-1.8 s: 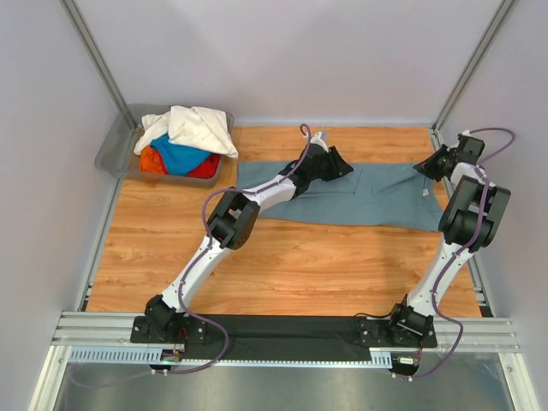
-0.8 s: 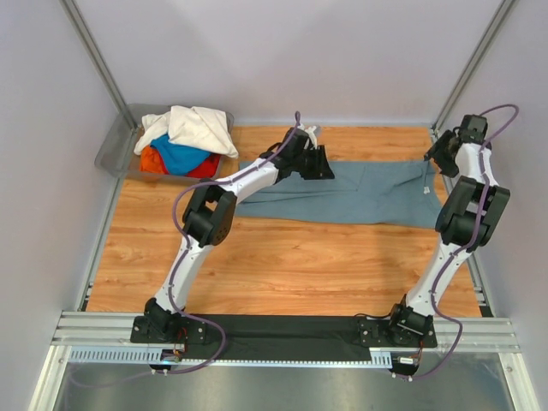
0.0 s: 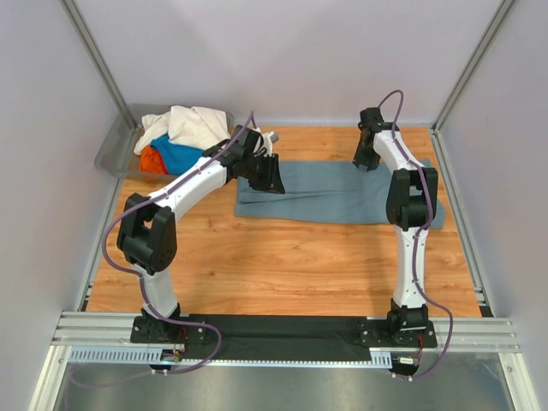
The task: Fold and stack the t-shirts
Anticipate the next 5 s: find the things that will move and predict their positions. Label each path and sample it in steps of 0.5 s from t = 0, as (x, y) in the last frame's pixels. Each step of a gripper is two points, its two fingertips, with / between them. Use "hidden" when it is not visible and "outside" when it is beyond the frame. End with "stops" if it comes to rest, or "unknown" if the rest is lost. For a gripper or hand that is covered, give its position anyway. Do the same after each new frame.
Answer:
grey-blue t-shirt: (341, 192) (341, 192) (341, 192) (341, 191) (341, 191) (341, 191) (342, 194) (343, 197) (343, 199) stops
robot's left gripper: (279, 192)/(284, 192) (274, 192)/(278, 192) (273, 191)/(278, 191) (274, 191)/(278, 190) (274, 190)/(278, 190) (271, 198)/(275, 197) (251, 211)/(254, 211) (249, 207)/(252, 206) (249, 220)/(251, 220) (246, 224)/(250, 223) (248, 216)/(255, 215)
robot's right gripper: (361, 168)/(369, 170) (365, 165)/(370, 167) (369, 166)/(369, 166) (364, 157)/(364, 157) (355, 158)/(365, 161) (412, 189)/(413, 189) (414, 221)/(414, 221) (413, 203)/(420, 210) (397, 228)/(398, 228) (397, 194)/(406, 201) (311, 194)/(326, 202)

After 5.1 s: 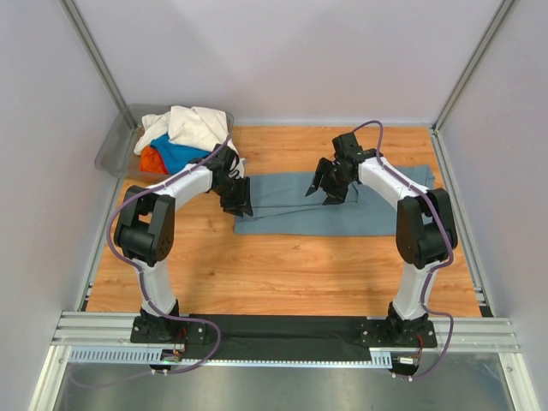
robot's left gripper: (244, 216)/(252, 215) (238, 214)/(245, 214) (242, 211)/(242, 211) (238, 198)/(238, 198) (239, 198)/(239, 198) (231, 199)/(236, 198) (233, 216)/(241, 214) (234, 218)/(242, 216) (234, 220)/(239, 219) stops
robot's right gripper: (308, 195)/(324, 203) (308, 202)/(323, 210) (307, 202)/(322, 210) (307, 203)/(313, 207) (299, 208)/(299, 208) (286, 201)/(286, 201) (288, 198)/(291, 200) (302, 200)/(305, 202) (302, 204)/(305, 206) (303, 207)/(305, 209) (303, 210)/(306, 212)

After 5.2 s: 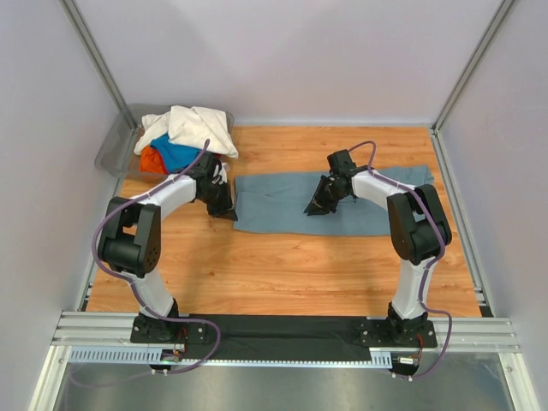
grey-blue t-shirt: (342, 203) (341, 205) (341, 206) (341, 207) (340, 208) (340, 208) (340, 208) (339, 208) (330, 206) (335, 213) (340, 221)
robot's left gripper: (237, 219)/(237, 219) (237, 230)/(237, 230) (237, 231)/(237, 231) (237, 235)/(237, 235) (235, 246)/(235, 246) (228, 228)/(235, 227) (248, 222)/(255, 221) (248, 225)/(255, 223) (232, 229)/(251, 227) (252, 202)/(274, 209) (255, 222)/(277, 229)
robot's right gripper: (306, 212)/(308, 214) (309, 191)/(313, 193) (273, 192)/(273, 192) (271, 192)/(271, 192) (272, 192)/(272, 192) (274, 188)/(285, 192) (355, 175)/(378, 193) (367, 196)/(388, 211) (353, 179)/(377, 188) (347, 169)/(373, 176) (364, 163)/(391, 172)

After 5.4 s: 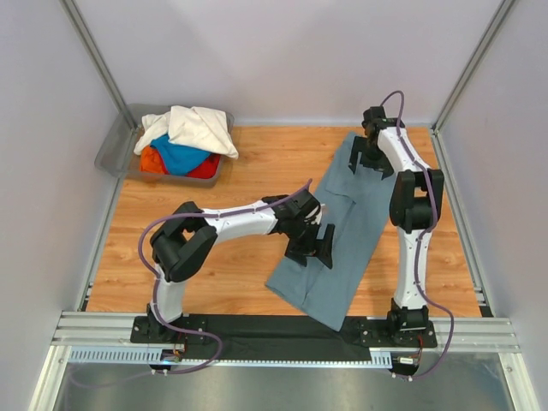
grey-blue t-shirt: (344, 228) (327, 224) (315, 224) (314, 224) (311, 214) (308, 209) (308, 209) (308, 209) (308, 209) (307, 198) (306, 182)
robot's left gripper: (307, 264)/(330, 266) (270, 224)/(294, 220) (255, 244)/(278, 238) (253, 260)/(276, 253) (251, 270)/(273, 263) (256, 272)/(273, 267) (263, 288)/(277, 281) (268, 291)/(278, 285) (271, 289)/(271, 289) (268, 281)/(268, 281) (274, 202)/(274, 202)
robot's right gripper: (357, 174)/(383, 179) (330, 168)/(355, 168) (299, 157)/(323, 156) (311, 175)/(337, 175) (302, 188)/(326, 188) (310, 188)/(336, 192) (345, 263)/(366, 270) (346, 278)/(360, 286) (346, 283)/(352, 288) (348, 279)/(348, 279) (338, 209)/(338, 209)

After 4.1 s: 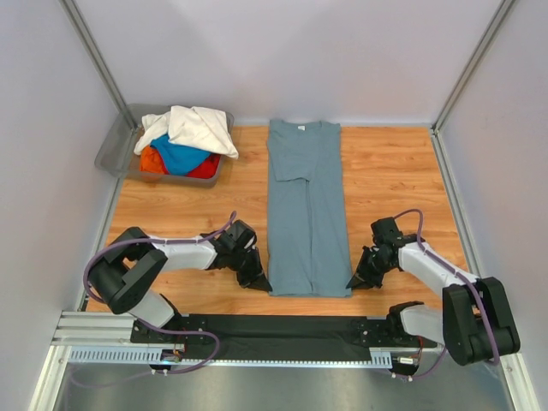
grey-blue t-shirt: (308, 209) (307, 193) (306, 179) (306, 178) (306, 176) (306, 175) (307, 175) (307, 175) (307, 177) (306, 185) (303, 198)
robot's left gripper: (271, 289)/(271, 289) (274, 258)/(274, 258) (273, 197)/(273, 197) (274, 193)/(274, 193) (274, 186)/(274, 186) (273, 186)/(273, 186) (272, 185)/(275, 183) (277, 185)/(285, 182) (283, 224)/(286, 223) (281, 247)/(283, 246) (264, 235)/(278, 234)
robot's right gripper: (348, 287)/(349, 288) (346, 259)/(346, 259) (337, 198)/(337, 198) (338, 195)/(338, 195) (337, 187)/(337, 187) (339, 185)/(339, 185) (340, 182)/(346, 188) (331, 178)/(346, 184) (321, 199)/(325, 200) (332, 233)/(335, 234) (333, 224)/(350, 228)

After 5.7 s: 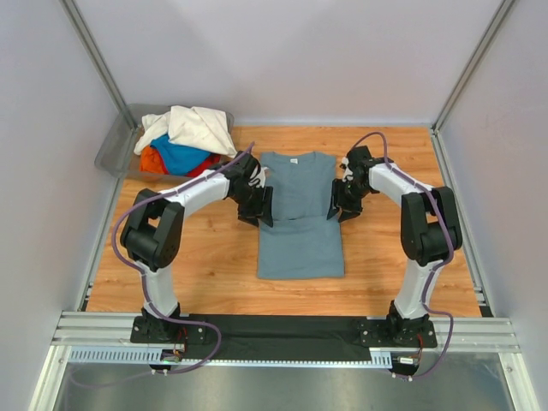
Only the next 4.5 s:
robot's left gripper: (260, 226)/(272, 225) (266, 220)/(266, 220) (255, 215)/(260, 215) (260, 215)/(272, 215) (265, 218)/(265, 218) (262, 209)/(262, 209) (250, 208)/(260, 208) (269, 242)/(270, 242) (258, 263)/(269, 262) (251, 280)/(260, 271)
robot's right gripper: (329, 218)/(339, 221) (332, 217)/(332, 217) (334, 213)/(334, 213) (333, 212)/(333, 212) (332, 213)/(332, 213) (336, 212)/(336, 212) (335, 203)/(350, 205) (327, 239)/(330, 240) (337, 251)/(355, 258) (333, 267)/(346, 278)

